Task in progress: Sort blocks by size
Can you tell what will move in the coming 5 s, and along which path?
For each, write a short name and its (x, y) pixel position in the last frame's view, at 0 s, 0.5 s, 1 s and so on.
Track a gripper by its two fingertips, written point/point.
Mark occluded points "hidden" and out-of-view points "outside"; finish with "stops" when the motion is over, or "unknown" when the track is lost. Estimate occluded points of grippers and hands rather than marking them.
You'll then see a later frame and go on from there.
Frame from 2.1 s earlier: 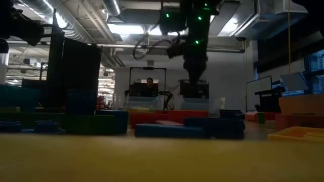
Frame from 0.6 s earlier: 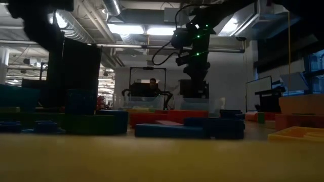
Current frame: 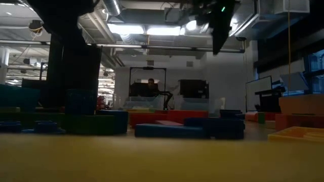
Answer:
red rectangular block: (302, 123) (302, 123) (302, 123) (302, 123) (299, 122) (298, 122) (247, 82) (185, 38) (183, 41) (182, 42) (180, 39)
robot's left gripper: (92, 60)/(91, 56) (100, 64)/(101, 62) (103, 62)/(103, 60) (103, 62)/(103, 60) (103, 62)/(103, 60) (103, 62)/(103, 60) (111, 51)/(112, 47) (143, 22)/(142, 13) (161, 38)/(162, 32) (164, 36)/(164, 27) (168, 32)/(168, 21)
robot's right gripper: (217, 51)/(218, 51) (252, 38)/(251, 42) (284, 82)/(277, 84) (291, 110)/(282, 109) (305, 123)/(292, 120) (298, 132)/(293, 131) (228, 74)/(226, 75) (173, 34)/(173, 36) (173, 35)/(172, 37) (176, 40)/(175, 42) (174, 39)/(174, 40)

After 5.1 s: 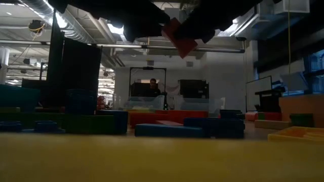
red rectangular block: (180, 38) (176, 32) (175, 31) (149, 33) (67, 41) (8, 49) (0, 57) hidden hidden hidden hidden
robot's left gripper: (168, 33)/(168, 22) (168, 32)/(168, 22) (168, 30)/(168, 25) (158, 29)/(157, 24) (61, 49)/(60, 42) outside outside outside (67, 33)/(69, 13) (96, 53)/(93, 40) (83, 86)/(81, 78)
robot's right gripper: (172, 34)/(171, 37) (168, 29)/(168, 31) (167, 27)/(167, 30) (171, 28)/(171, 35) (207, 54)/(203, 57) stops

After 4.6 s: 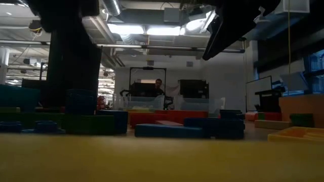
teal blue block: (80, 102) (80, 102) (80, 102) (80, 105) (81, 105) (80, 102) (58, 85) (37, 67) (9, 58) hidden hidden
red rectangular block: (188, 117) (188, 117) (188, 117) (188, 117) (188, 117) (188, 117) (188, 117) (188, 117) (188, 117) (188, 117) (181, 109)
robot's left gripper: (94, 64)/(92, 53) (83, 86)/(81, 78) (81, 97)/(81, 90) (86, 100)/(86, 93) (89, 101)/(96, 93) (90, 124)/(98, 120) (97, 114)/(98, 114) (69, 69)/(70, 68) outside outside (28, 54)/(22, 41)
robot's right gripper: (208, 55)/(204, 58) (208, 55)/(204, 58) (208, 55)/(204, 58) (208, 55)/(204, 58) (208, 55)/(204, 58) (208, 55)/(203, 58) (195, 55)/(197, 61) (180, 86)/(185, 90) (182, 109)/(187, 110) (187, 122)/(192, 122) (180, 117)/(182, 117)

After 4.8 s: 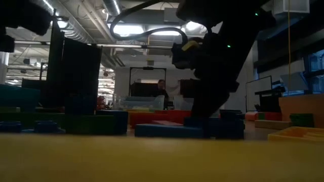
red rectangular block: (188, 117) (171, 96) (153, 74) (139, 56) (134, 51) (130, 45) (39, 24) hidden hidden hidden hidden
dark blue toy brick: (232, 120) (232, 120) (232, 120) (232, 120) (232, 120) (232, 120) (232, 120) (232, 120) (232, 120) (229, 120) (225, 120)
flat pink block: (167, 125) (164, 125) (161, 125) stops
robot's left gripper: outside (80, 33)/(74, 20) (114, 49)/(108, 42) (128, 56)/(123, 50) (127, 52)/(122, 45) (127, 52)/(124, 48) (52, 37)/(41, 27) outside outside outside outside
robot's right gripper: (189, 129)/(191, 128) (154, 84)/(157, 86) (141, 63)/(144, 66) (140, 63)/(143, 65) (133, 55)/(137, 59) (127, 49)/(133, 54) (146, 61)/(147, 66) (199, 91)/(192, 90) (218, 97)/(207, 94) (248, 110)/(226, 106) (232, 117)/(213, 110)

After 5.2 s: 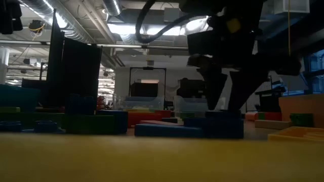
dark blue toy brick: (223, 120) (223, 120) (223, 120) (225, 122) (233, 127) (235, 127) (237, 128) (237, 128) (238, 127) (196, 85) (153, 40)
robot's left gripper: (8, 31)/outside (19, 33)/(11, 15) (36, 33)/(25, 19) (43, 32)/(31, 20) (43, 32)/(31, 20) (43, 32)/(31, 20) (44, 32)/(32, 20) (45, 33)/(34, 22) (56, 44)/(46, 35) (106, 3)/outside (126, 18)/(116, 28)
robot's right gripper: (226, 115)/(210, 108) (231, 104)/(232, 103) (204, 99)/(216, 102) (208, 107)/(222, 109) (213, 125)/(226, 125) (215, 106)/(215, 105) (252, 108)/(223, 105) (257, 124)/(227, 120) (246, 131)/(229, 127) (185, 74)/(176, 72) (149, 35)/(144, 39)

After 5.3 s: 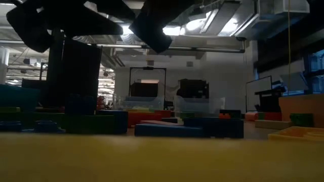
dark blue toy brick: (151, 34) (148, 29) (146, 25) (145, 23) hidden hidden hidden hidden hidden hidden hidden
robot's left gripper: (135, 17)/(125, 30) (141, 9)/(133, 23) (141, 15)/(137, 22) (135, 10)/(130, 15) outside outside outside outside (14, 32)/(10, 15) (76, 43)/(67, 33) (82, 81)/(74, 78)
robot's right gripper: (149, 28)/(144, 35) (144, 18)/(139, 28) (138, 11)/(133, 22) (135, 13)/(132, 28) (178, 41)/(167, 52) (189, 50)/(178, 57) (189, 50)/(178, 57) (208, 36)/(196, 44) (228, 41)/(218, 46) (255, 42)/(247, 49) (256, 58)/(249, 63)

